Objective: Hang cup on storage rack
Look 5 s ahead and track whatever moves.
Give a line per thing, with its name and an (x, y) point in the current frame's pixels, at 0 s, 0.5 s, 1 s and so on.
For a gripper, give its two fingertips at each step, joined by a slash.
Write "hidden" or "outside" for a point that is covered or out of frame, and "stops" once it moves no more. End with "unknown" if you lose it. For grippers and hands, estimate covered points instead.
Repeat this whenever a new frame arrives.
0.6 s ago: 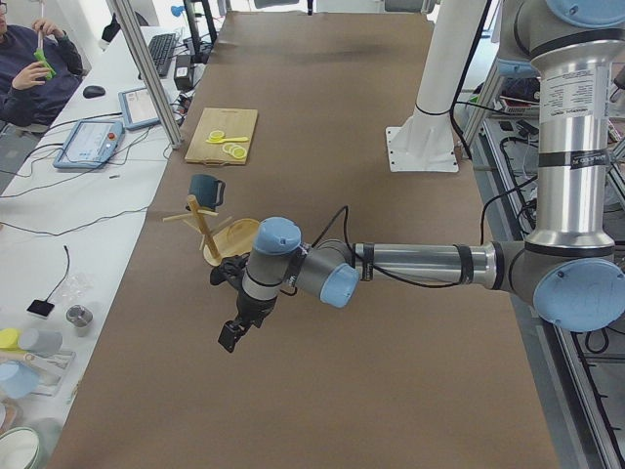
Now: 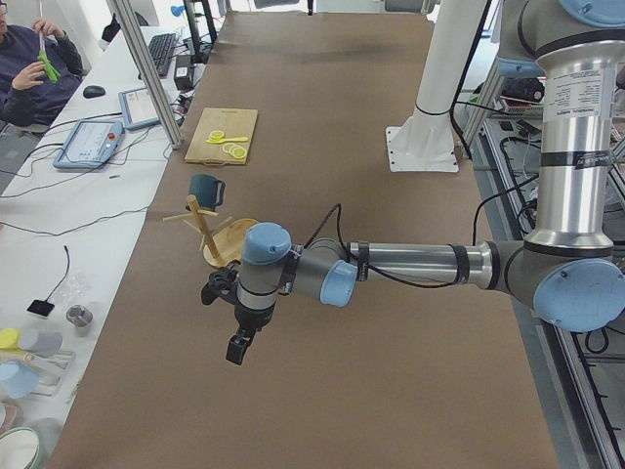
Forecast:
robot's left gripper: (238, 362)/(257, 331) (270, 349)/(277, 314) (274, 341)/(279, 305) (269, 351)/(275, 315) (265, 358)/(272, 323) stops

